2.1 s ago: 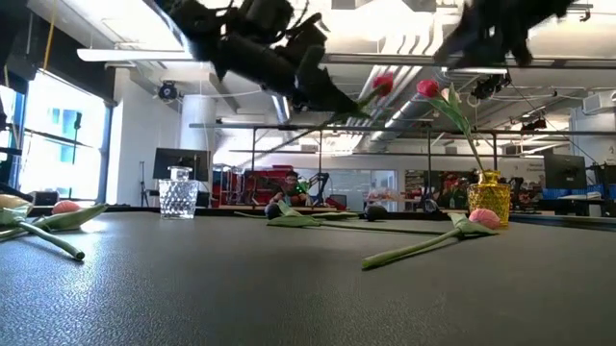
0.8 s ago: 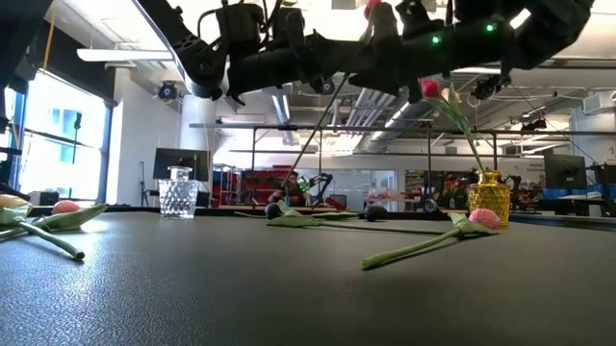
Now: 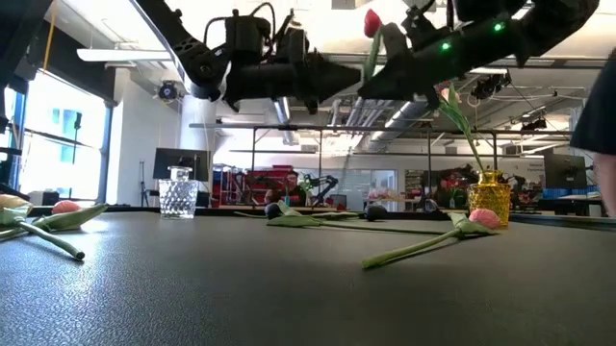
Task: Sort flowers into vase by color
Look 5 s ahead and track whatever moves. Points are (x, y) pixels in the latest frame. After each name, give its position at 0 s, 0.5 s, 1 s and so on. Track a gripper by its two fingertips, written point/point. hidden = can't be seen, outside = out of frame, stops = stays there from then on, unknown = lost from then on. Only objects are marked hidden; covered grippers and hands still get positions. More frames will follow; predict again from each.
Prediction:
red tulip: (358, 96) (416, 82) (468, 82) (489, 91) (485, 108) (482, 123) (471, 121) stops
left gripper: (361, 77)/(360, 72) (351, 119)/(350, 113) (346, 137)/(345, 134) (345, 138)/(344, 135) (347, 137)/(346, 133) (345, 143)/(345, 138) (341, 150)/(342, 145) (332, 143)/(335, 137) (298, 147)/(302, 142) (250, 165)/(255, 161) (188, 180)/(194, 177)
right gripper: (357, 91)/(360, 94) (416, 64)/(419, 67) (465, 56)/(469, 59) (484, 63)/(488, 66) (476, 85)/(481, 88) (472, 87)/(486, 92) (461, 57)/(476, 69) (451, 40)/(466, 57) (451, 37)/(465, 52) (452, 29)/(464, 44) (451, 34)/(461, 46)

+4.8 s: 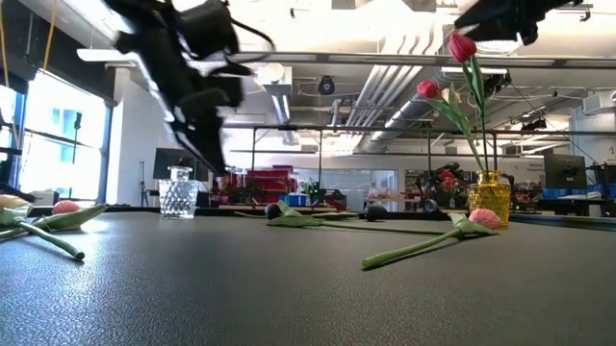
yellow tulip: (29, 226) (29, 226) (29, 226) (26, 227) (20, 230) (58, 233) (139, 235) (136, 234) (146, 232) (162, 228) (171, 227)
pink tulip: (43, 222) (43, 222) (43, 222) (43, 222) (43, 222) (76, 226) (143, 235) (144, 235) (155, 235) (174, 235) (182, 235)
left gripper: (221, 176)/(227, 173) (137, 187)/(144, 182) (53, 197)/(61, 191) (3, 207)/(13, 201) (7, 214)/(18, 210) (42, 220)/(54, 218) (104, 216)/(120, 214) (92, 213)/(111, 211) (88, 215)/(107, 212) (93, 219)/(113, 216) (101, 222)/(126, 216)
right gripper: (453, 25)/(464, 38) (449, 49)/(457, 58) (444, 72)/(450, 78) (442, 87)/(447, 90) (446, 90)/(451, 92) (449, 91)/(453, 94) (449, 92)/(453, 95) (453, 95)/(457, 97) (456, 97)/(460, 100) stops

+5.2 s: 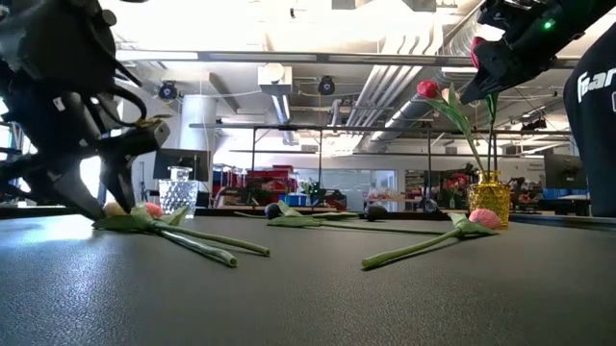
red tulip: (486, 125) (488, 125) (487, 125) (461, 127) (400, 113) (379, 102) (360, 138) (343, 186) (332, 215) stops
red tulip: (462, 139) (462, 139) (462, 139) (449, 140) (375, 211) stops
pale peach tulip: (471, 146) (471, 146) (471, 146) (458, 144) (364, 210) stops
yellow glass vase: (489, 200) (489, 200) (489, 200) (487, 197) (452, 207) (448, 207) stops
yellow tulip: (173, 228) (122, 224) (89, 209) (135, 140) (231, 85) (209, 62) (179, 85) (148, 120) (106, 168) (61, 215) (65, 214)
pink tulip: (183, 235) (135, 229) (96, 224) stops
left gripper: (104, 223)/(133, 215) (115, 219)/(134, 213) (136, 203)/(147, 198) (209, 85)/(217, 78) (281, 17)/(289, 12) outside outside outside (184, 142)/(193, 139) (158, 170)/(174, 169) (215, 95)/(231, 85)
right gripper: (459, 100)/(463, 104) (461, 101)/(465, 105) (459, 99)/(463, 103) (425, 97)/(430, 101) (372, 76)/(380, 91) (382, 48)/(391, 71) (397, 70)/(405, 87) (412, 104)/(420, 112) (425, 129)/(432, 131) (427, 148)/(432, 151) (420, 183)/(426, 192)

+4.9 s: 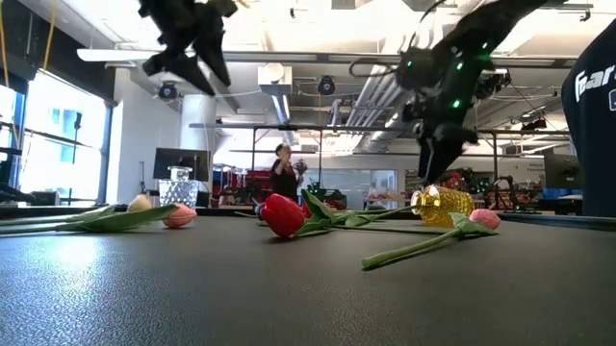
red tulip: (332, 215) (332, 215) (332, 215) (294, 202) (287, 200) (287, 167) (298, 165) (316, 195) (327, 212) stops
red tulip: (375, 212) (377, 212) (377, 212) (366, 186) (381, 181) (382, 114) (393, 77) (422, 50) (433, 49) (411, 89) (454, 117)
pale peach tulip: (360, 211) (362, 211) (363, 211) (356, 181) (374, 176) (378, 106) (391, 68) (425, 48) (436, 53) (412, 98) (459, 127)
yellow glass vase: (444, 207) (450, 207) (453, 208) (446, 185) (465, 192) (461, 153) (454, 123) (448, 105) (447, 113) (447, 153) (472, 184)
left gripper: (215, 96)/(230, 86) (218, 91)/(234, 79) (219, 88)/(235, 76) (219, 88)/(234, 77) (219, 88)/(234, 75) (219, 92)/(234, 80) (219, 100)/(235, 90) (223, 115)/(240, 105) (226, 124)/(243, 114) stops
right gripper: (420, 179)/(425, 188) (421, 199)/(427, 207) (422, 210)/(428, 218) (411, 177)/(416, 181) (429, 174)/(434, 178) (436, 123)/(440, 126) (434, 91)/(438, 95) (432, 73)/(436, 77) (430, 82)/(434, 86) (424, 125)/(428, 130) (452, 154)/(456, 159)

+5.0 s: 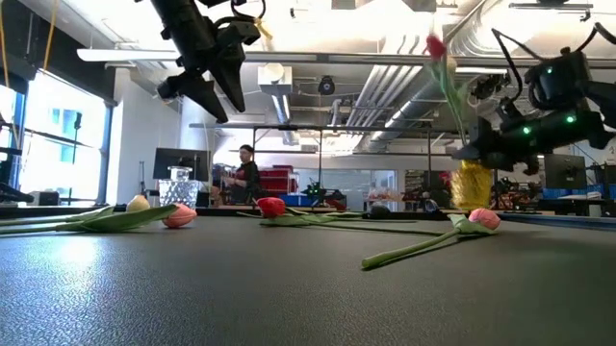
red tulip: (454, 117) (444, 135) (432, 146) (437, 139) (436, 138) (426, 145) (418, 151) (418, 149) (423, 148) (436, 141) (439, 139)
pale peach tulip: (459, 127) (452, 141) (439, 151) (435, 142) (428, 140) (426, 148) (424, 155) (425, 153) (429, 150) (437, 143) (439, 141)
yellow glass vase: (472, 184) (475, 186) (467, 192) (459, 198) (454, 200) (451, 201) (448, 202) (449, 202) (452, 201) (464, 199) (467, 199)
left gripper: (226, 122)/(244, 112) (226, 124)/(243, 115) (227, 123)/(243, 115) (225, 123)/(241, 114) (223, 124)/(239, 116) stops
right gripper: (452, 154)/(456, 159) (451, 158)/(455, 163) (443, 167)/(448, 172) (437, 175)/(442, 179) (434, 179)/(439, 183) (430, 182)/(435, 185) (427, 185)/(432, 188) (429, 187)/(433, 191) (432, 185)/(437, 189) (446, 181)/(453, 184) (454, 164)/(466, 170)

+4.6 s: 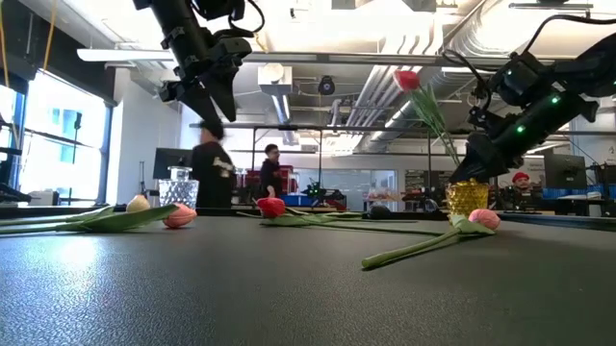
red tulip: (327, 212) (327, 212) (327, 212) (327, 212) (327, 212) (327, 212) (327, 212) (327, 212) (327, 213) (325, 202) (320, 172)
left gripper: (218, 129)/(234, 122) (225, 126)/(240, 120) (231, 123)/(245, 117) (237, 120)/(251, 114) (242, 117)/(256, 110) (237, 104)/(250, 95) (230, 88)/(241, 77) (222, 79)/(233, 68) stops
right gripper: (449, 180)/(456, 184) (456, 160)/(469, 167) (463, 141)/(481, 150) (470, 121)/(494, 133) (460, 113)/(479, 131) (411, 137)/(425, 153) (353, 169)/(360, 180) (314, 199)/(321, 204) (310, 211)/(316, 216) (308, 204)/(314, 208) (299, 169)/(305, 172)

